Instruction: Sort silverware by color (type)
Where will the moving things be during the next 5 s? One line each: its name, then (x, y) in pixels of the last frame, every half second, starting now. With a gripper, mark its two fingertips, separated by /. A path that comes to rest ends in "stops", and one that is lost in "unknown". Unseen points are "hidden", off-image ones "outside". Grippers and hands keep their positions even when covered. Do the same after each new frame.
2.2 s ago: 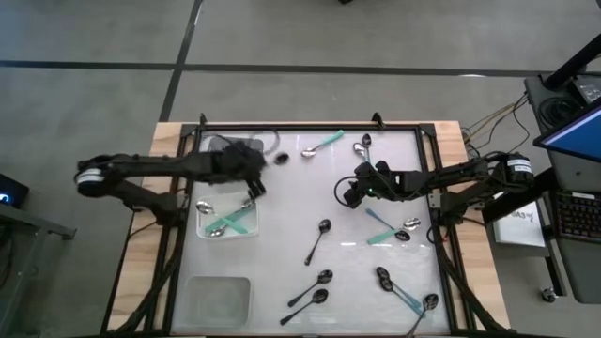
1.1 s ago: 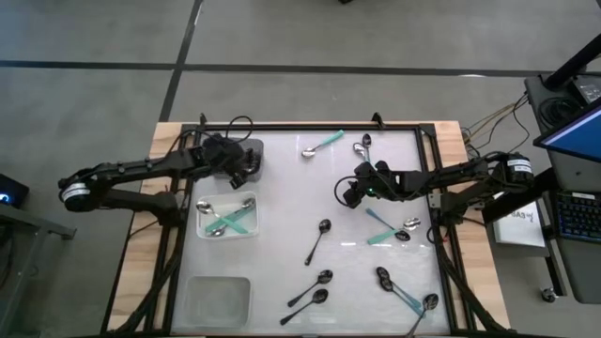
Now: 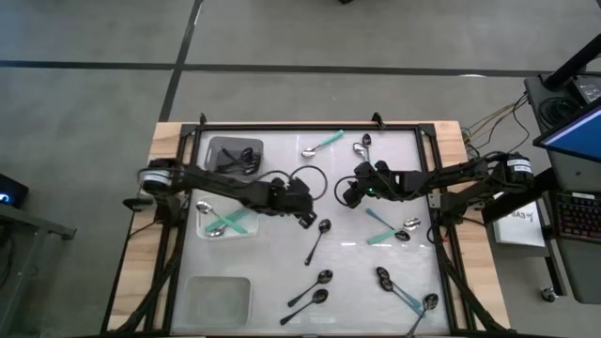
black spoon: (318, 240) (318, 240) (318, 240) (318, 240) (318, 240) (318, 240) (316, 232) (297, 202) (272, 175) hidden hidden
robot's left gripper: (301, 200)/(305, 203) (296, 209)/(301, 212) (297, 218)/(302, 222) (304, 231)/(309, 235) (316, 237)/(320, 242) (316, 234)/(320, 239) (317, 232)/(317, 233) (303, 201)/(303, 201) (251, 161)/(251, 161) (238, 154)/(238, 154) (244, 158)/(245, 162)

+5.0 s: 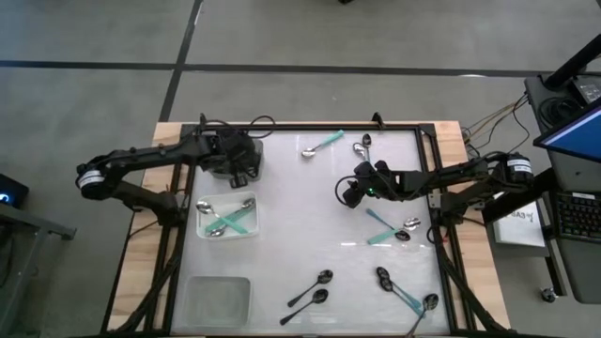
silver spoon with teal handle: (368, 164) (368, 164) (368, 164) (368, 164) (368, 164) (368, 165) (367, 166) (365, 168) (357, 170) (331, 173) (313, 177)
robot's left gripper: (244, 158)/(245, 162) (271, 170)/(273, 173) (293, 174)/(295, 178) (307, 170)/(309, 174) (312, 166)/(313, 169) (316, 158)/(317, 163) (316, 159)/(317, 163) (315, 162)/(316, 167) (310, 177)/(311, 181) (304, 192)/(305, 196) (297, 186)/(298, 190)
robot's right gripper: (348, 182)/(353, 177) (348, 182)/(353, 177) (348, 182)/(353, 177) (348, 182)/(353, 177) (354, 174)/(359, 169) (364, 169)/(370, 166) (369, 171)/(375, 168) (370, 173)/(374, 171) (364, 176)/(366, 175) (336, 182)/(337, 180) (317, 188)/(317, 186)

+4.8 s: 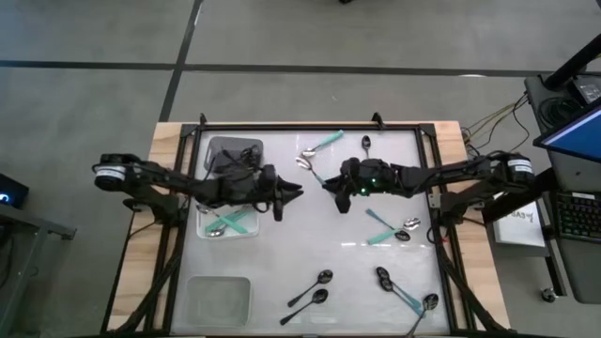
silver spoon with teal handle: (315, 175) (312, 181) (309, 187) (308, 187) (307, 187) (300, 183) (245, 200) (229, 214) (228, 219) stops
robot's left gripper: (303, 188)/(304, 192) (297, 184)/(298, 188) (308, 179)/(309, 184) (310, 179)/(311, 183) (311, 181)/(311, 182) (306, 176)/(306, 176) (263, 185)/(263, 185) (235, 204)/(235, 204) (236, 209)/(237, 212) (269, 204)/(271, 209) (282, 201)/(284, 206)
robot's right gripper: (323, 185)/(324, 183) (314, 189)/(314, 187) (313, 195)/(313, 192) (312, 192)/(312, 190) (311, 194)/(312, 191) (320, 196)/(321, 186) (327, 198)/(328, 189) (330, 194)/(332, 185) (354, 179)/(359, 173) (371, 158)/(378, 156) (364, 160)/(370, 158)

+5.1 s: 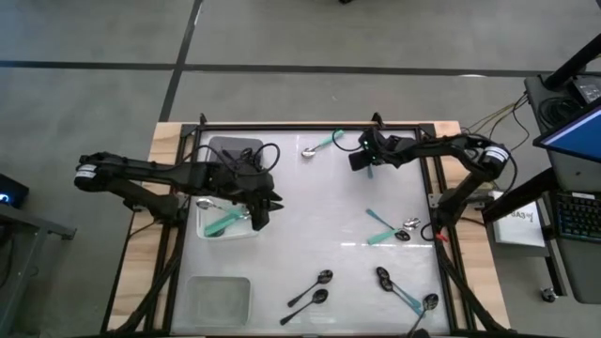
dark spoon with blue handle: (368, 156) (366, 157) (358, 167) (349, 177) (349, 185) (346, 193) (342, 197) (342, 197) (334, 203) (297, 233) (260, 263)
robot's left gripper: (282, 201)/(283, 206) (284, 198)/(285, 203) (309, 213)/(310, 218) (331, 205)/(332, 210) (321, 188)/(324, 192) (324, 188)/(328, 194) (323, 184)/(327, 190) (326, 189)/(327, 189) (325, 187)/(325, 187) (313, 215)/(313, 215) (260, 250)/(260, 250)
robot's right gripper: (364, 160)/(370, 158) (364, 162)/(365, 161) (349, 165)/(349, 165) (343, 180)/(344, 179) (346, 183)/(347, 182) (337, 191)/(338, 191) (333, 195)/(333, 195) (334, 196)/(334, 194) (343, 196)/(347, 188) (346, 196)/(351, 187) (345, 202)/(349, 193)

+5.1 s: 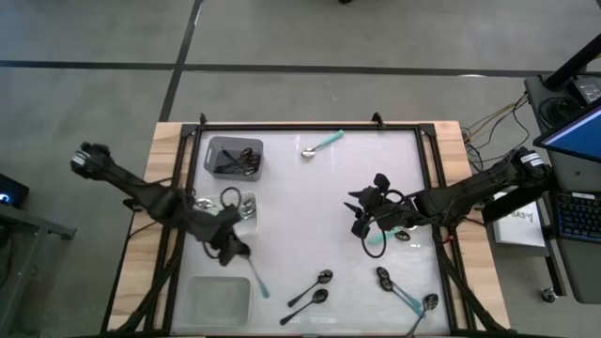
dark spoon with blue handle: (253, 269) (215, 278) (206, 293) (216, 300) (223, 310) stops
robot's left gripper: (249, 252)/(249, 252) (213, 263)/(213, 263) (206, 277)/(206, 277) (217, 286)/(218, 288) (232, 294)/(232, 301) (273, 275)/(274, 282) (294, 272)/(295, 278) (297, 275)/(297, 281) (310, 271)/(311, 278) (317, 277)/(319, 283) (318, 278)/(321, 283)
robot's right gripper: (345, 203)/(348, 195) (347, 204)/(351, 197) (352, 206)/(356, 198) (352, 206)/(357, 198) (352, 206)/(357, 198) (352, 212)/(356, 205) (355, 213)/(359, 206) (351, 232)/(354, 225) (342, 244)/(344, 236) (344, 261)/(346, 253) (348, 271)/(350, 263)

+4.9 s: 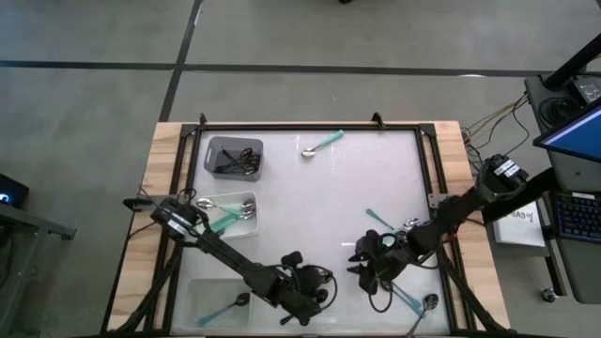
black spoon: (312, 287) (310, 286) (310, 284) (293, 255) (272, 218) (252, 187) (236, 161) stops
robot's left gripper: (319, 277)/(321, 283) (313, 279)/(315, 285) (313, 278)/(313, 278) (311, 245)/(311, 245) (275, 211)/(275, 211) (244, 177)/(244, 177) (232, 154)/(232, 154) (240, 154)/(240, 154) (246, 151)/(249, 154) (287, 148)/(290, 152) (325, 143)/(327, 147)
robot's right gripper: (347, 269)/(349, 261) (350, 273)/(351, 265) (350, 273)/(351, 265) (351, 273)/(351, 264) (350, 269)/(351, 259) (349, 262)/(350, 253) (345, 245)/(348, 236) (345, 227)/(348, 219) (348, 223)/(352, 215) (361, 204)/(366, 197) (377, 202)/(382, 195)

